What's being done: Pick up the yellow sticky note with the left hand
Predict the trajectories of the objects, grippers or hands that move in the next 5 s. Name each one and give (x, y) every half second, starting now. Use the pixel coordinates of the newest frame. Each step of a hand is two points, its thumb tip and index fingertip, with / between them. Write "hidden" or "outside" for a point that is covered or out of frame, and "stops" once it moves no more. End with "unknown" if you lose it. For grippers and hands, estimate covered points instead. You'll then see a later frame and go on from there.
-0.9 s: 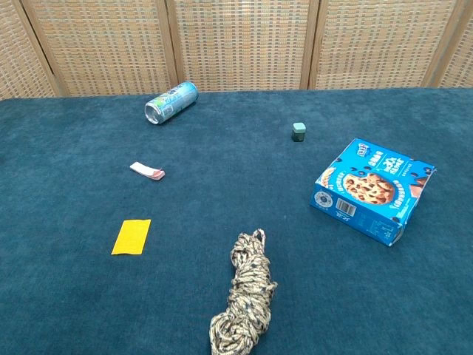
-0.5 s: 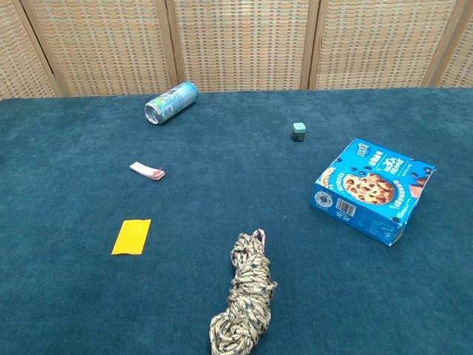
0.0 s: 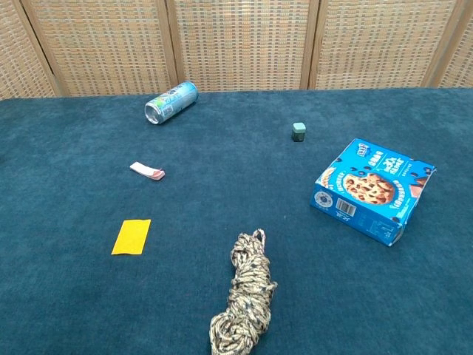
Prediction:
left robot hand: outside outside outside (101, 239)/(136, 168) (123, 255)/(157, 187) (135, 256)/(166, 192) (129, 221)/(161, 177) (124, 231)/(153, 193) (124, 244)/(148, 202) (123, 256)/(144, 211) (125, 258)/(143, 218)

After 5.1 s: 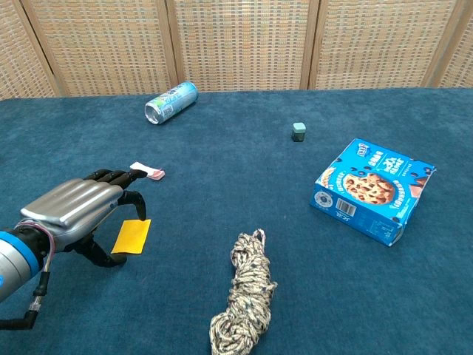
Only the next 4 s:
yellow sticky note: (132, 236) (132, 234) (132, 233) (132, 234) (132, 233) (132, 232) (132, 226) (132, 208) (127, 160)
left robot hand: (126, 258)/(143, 219) (128, 248)/(140, 223) (128, 242)/(137, 231) (129, 243)/(135, 236) (128, 243)/(131, 237) (127, 240)/(131, 235) (127, 224)/(131, 221) (128, 194)/(132, 191) (116, 147)/(128, 131)

